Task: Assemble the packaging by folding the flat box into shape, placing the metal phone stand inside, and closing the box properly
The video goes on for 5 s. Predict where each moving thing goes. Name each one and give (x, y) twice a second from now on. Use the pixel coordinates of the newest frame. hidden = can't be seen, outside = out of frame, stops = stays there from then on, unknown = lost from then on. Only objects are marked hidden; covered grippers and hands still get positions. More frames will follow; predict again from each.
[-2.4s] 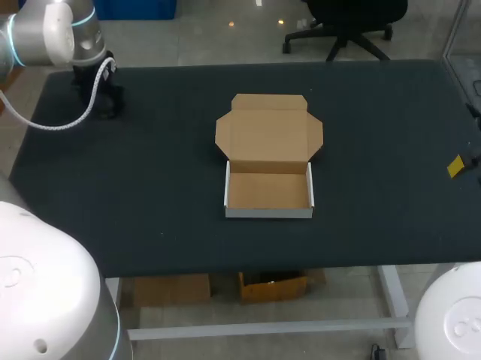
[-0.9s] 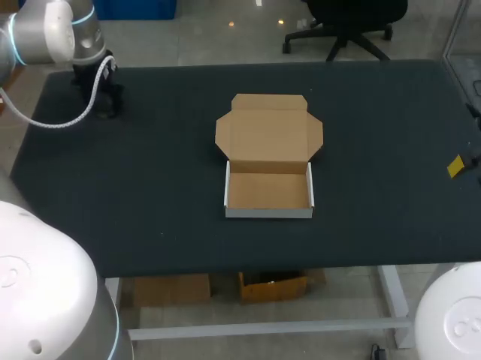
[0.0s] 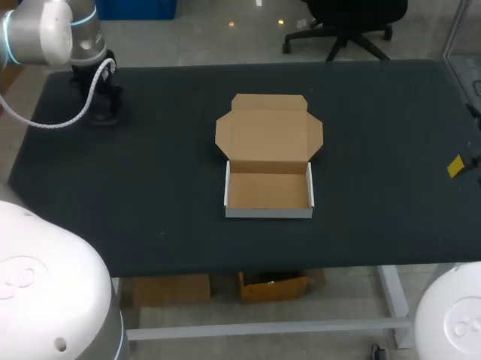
dark metal phone stand: (103, 112) (104, 114) (109, 116) (115, 117) (125, 120) (133, 124) (140, 130) (146, 133) (147, 133) (150, 135) (162, 141)
robot's left gripper: (103, 107) (104, 106) (108, 106) (117, 111) (127, 113) (136, 119) (142, 122) (149, 125) (148, 125) (149, 125) (166, 133)
robot's right gripper: (473, 175) (473, 175) (468, 173) (471, 169) (462, 173) (460, 167) (447, 166) stops

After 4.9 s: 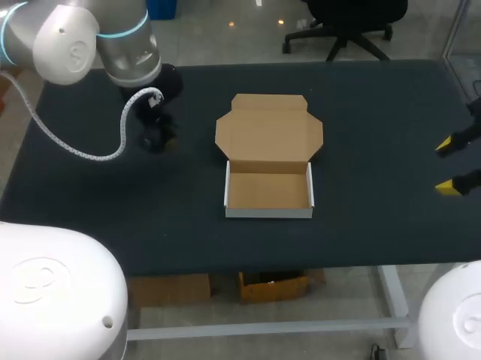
dark metal phone stand: (156, 139) (181, 147) (211, 155) (235, 162) (252, 170) (258, 177) (262, 183) (265, 188) stops
robot's left gripper: (159, 131) (184, 138) (211, 149) (235, 156) (253, 165) (262, 171) (265, 176) (267, 179) (269, 179) (268, 177) (271, 175)

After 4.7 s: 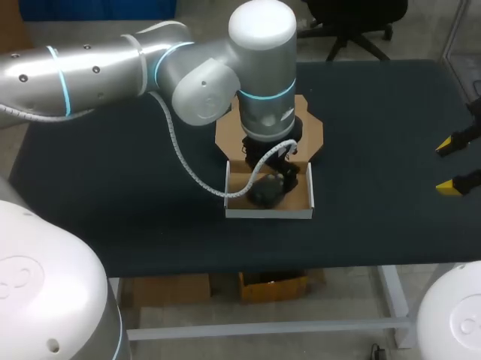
robot's left gripper: (271, 176) (271, 175) (271, 175) (269, 175) (270, 180) (270, 184) (270, 189) (269, 195) (269, 199) (272, 206) (273, 212)

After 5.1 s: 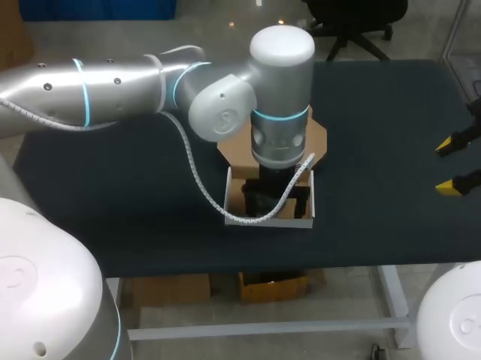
cardboard box: (271, 163) (270, 169) (270, 173) stops
dark metal phone stand: (266, 200) (268, 205) (268, 210) stops
robot's left gripper: (274, 214) (275, 222) (276, 227) (276, 226) (274, 210) (256, 193) (235, 171) (228, 161) (227, 162) (225, 159) (216, 152)
robot's right gripper: (444, 166) (444, 166) (444, 166) (444, 166) (444, 166) (444, 166) (444, 166) (444, 166) (444, 166) (439, 159) (432, 146)

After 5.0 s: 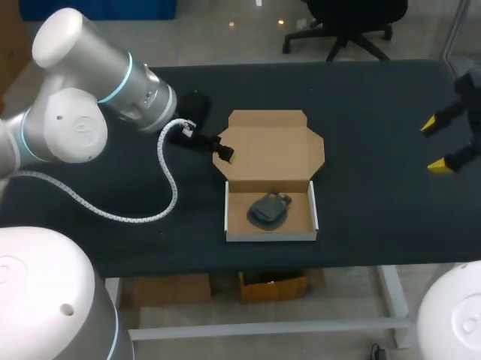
robot's left gripper: (216, 152) (208, 146) (209, 144) (214, 147) (222, 150) (226, 151) (228, 152) (230, 152) stops
robot's right gripper: (432, 146) (422, 133) (414, 124) (407, 120) (398, 114) (392, 111) (387, 109) (384, 108) (381, 107) stops

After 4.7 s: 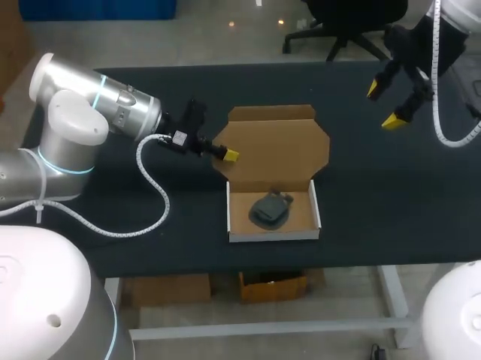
cardboard box: (272, 173) (272, 175) (272, 175) (272, 175) (271, 175) (270, 179) (271, 184) (272, 187) stops
robot's left gripper: (232, 153) (231, 154) (231, 153) (231, 153) (230, 153) (229, 156) (229, 160) (230, 162) stops
robot's right gripper: (380, 107) (380, 107) (375, 98) (350, 88) (340, 86) (336, 88) (334, 87) (334, 88) (330, 93) (325, 97) (319, 100)

